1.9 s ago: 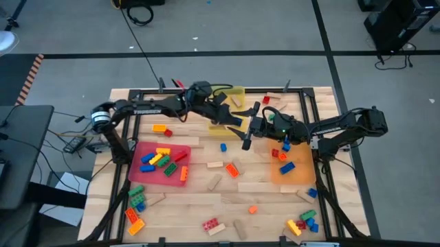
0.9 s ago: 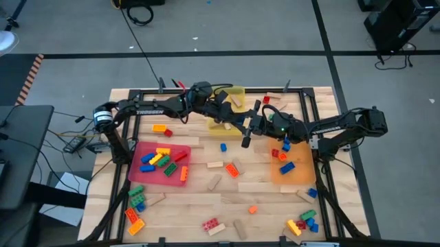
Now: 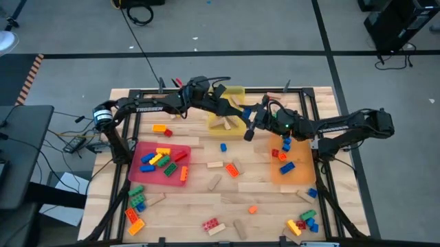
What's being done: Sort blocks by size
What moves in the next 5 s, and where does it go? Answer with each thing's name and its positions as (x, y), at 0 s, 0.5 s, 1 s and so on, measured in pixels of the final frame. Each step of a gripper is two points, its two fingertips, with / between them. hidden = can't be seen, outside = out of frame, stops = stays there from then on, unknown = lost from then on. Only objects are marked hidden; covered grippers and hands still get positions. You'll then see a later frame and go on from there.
small blue brick: (246, 113) (269, 115) hidden (281, 150) (282, 149) (283, 148) hidden (282, 148) stops
robot's left gripper: (241, 113)/(242, 113) (239, 105)/(240, 108) (233, 98)/(235, 102) (226, 94)/(228, 99) (210, 85)/(213, 91) (195, 106)/(199, 112) (185, 129)/(188, 135) (182, 135)/(185, 142) (183, 140)/(184, 147) stops
robot's right gripper: (235, 112)/(238, 105) (260, 111)/(265, 106) (277, 139)/(282, 138) (275, 145)/(281, 143) (273, 144)/(282, 142) (276, 144)/(283, 141) (287, 148)/(297, 144) (289, 198)/(299, 195) (290, 223)/(299, 219) (290, 225)/(297, 220) (287, 225)/(290, 222)

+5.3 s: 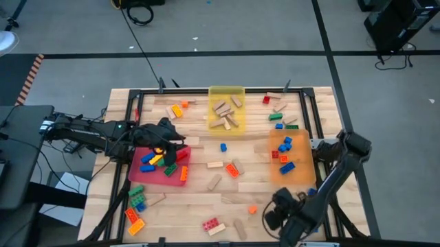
long yellow brick: hidden (240, 166) (220, 149) (212, 143) (212, 143) (212, 143) (211, 143) (199, 145) (185, 148) (170, 150) hidden
robot's left gripper: (186, 139)/(188, 146) (193, 140)/(194, 147) (199, 142)/(198, 149) (212, 146)/(210, 153) (214, 141)/(214, 148) (214, 143)/(214, 150) (217, 146)/(216, 152) (217, 147)/(217, 151) (211, 141)/(211, 145) (169, 150)/(170, 154) (161, 160)/(161, 164)
robot's right gripper: (277, 209)/(281, 207) (236, 167)/(239, 164) (211, 142)/(213, 139) (210, 141)/(212, 137) (209, 144)/(211, 140) (208, 143)/(209, 139) (207, 143)/(209, 138) (208, 144)/(210, 139) (214, 146)/(219, 138) (224, 163)/(231, 154) (233, 179)/(240, 170)

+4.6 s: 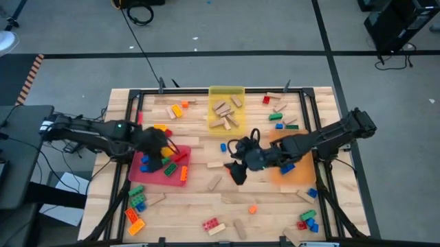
long yellow brick: (167, 151) hidden hidden hidden hidden hidden hidden (168, 160) stops
small orange brick: (252, 209) (252, 209) (252, 209) hidden hidden hidden hidden hidden hidden hidden (283, 165)
robot's left gripper: (164, 153)/(165, 157) (160, 160)/(161, 165) (161, 159)/(162, 167) (161, 159)/(163, 168) (162, 158)/(164, 166) (163, 158)/(166, 166) (164, 158)/(166, 166) (164, 156)/(166, 164) (165, 155)/(167, 164) (172, 155)/(174, 163) (172, 154)/(175, 162)
robot's right gripper: (225, 166)/(231, 157) (236, 181)/(243, 173) (244, 188)/(251, 180) (242, 204)/(246, 193) (253, 215)/(249, 203) (255, 215)/(250, 205) (253, 214)/(251, 209) (245, 195)/(245, 190) (270, 152)/(275, 150) (283, 163)/(287, 163) (279, 164)/(294, 164)

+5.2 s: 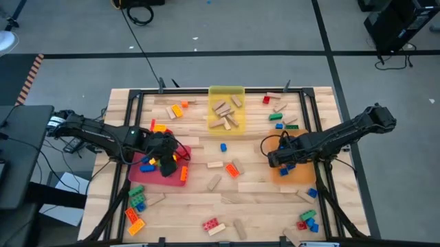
wooden block: (155, 199) (155, 199) (155, 199) (155, 199) hidden hidden hidden hidden hidden hidden (218, 110)
robot's left gripper: (173, 154)/(176, 162) (181, 153)/(186, 159) (185, 147)/(191, 156) (183, 165)/(186, 178) (163, 196)/(165, 209) (153, 199)/(156, 211) (152, 198)/(156, 210) (153, 203)/(156, 210) (154, 213)/(156, 217) (177, 198)/(179, 203) (207, 126)/(210, 130)
robot's right gripper: (276, 163)/(292, 162) (272, 159)/(285, 155) (272, 159)/(284, 154) (271, 160)/(283, 155) (269, 161)/(279, 157) (266, 160)/(277, 157) (265, 160)/(276, 157) (265, 161)/(274, 158) stops

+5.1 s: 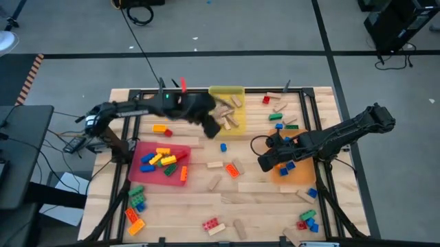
robot's left gripper: (211, 118)/(214, 122) (224, 111)/(226, 115) (220, 114)/(223, 118) (218, 112)/(222, 117) (217, 121)/(221, 128) (214, 150)/(216, 159) (215, 162)/(215, 170) (214, 160)/(214, 168) (217, 159)/(217, 161) (225, 133)/(225, 136) (226, 112)/(226, 114)

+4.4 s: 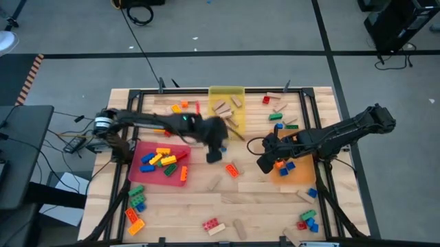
robot's left gripper: (223, 144)/(223, 146) (226, 114)/(227, 116) (223, 103)/(224, 105) (222, 96)/(225, 100) (222, 99)/(226, 104) (215, 102)/(219, 107) (192, 129)/(196, 135) (181, 138)/(183, 144) (179, 145)/(180, 152) (178, 150)/(179, 156) (178, 150)/(179, 156)
robot's right gripper: (260, 160)/(266, 155) (258, 157)/(265, 153) (257, 154)/(264, 152) (258, 153)/(264, 151) (258, 153)/(264, 151) (258, 154)/(264, 150) (247, 158)/(252, 147) (246, 148)/(251, 135) (270, 169)/(281, 162) (294, 205)/(306, 203) (296, 233)/(307, 226)

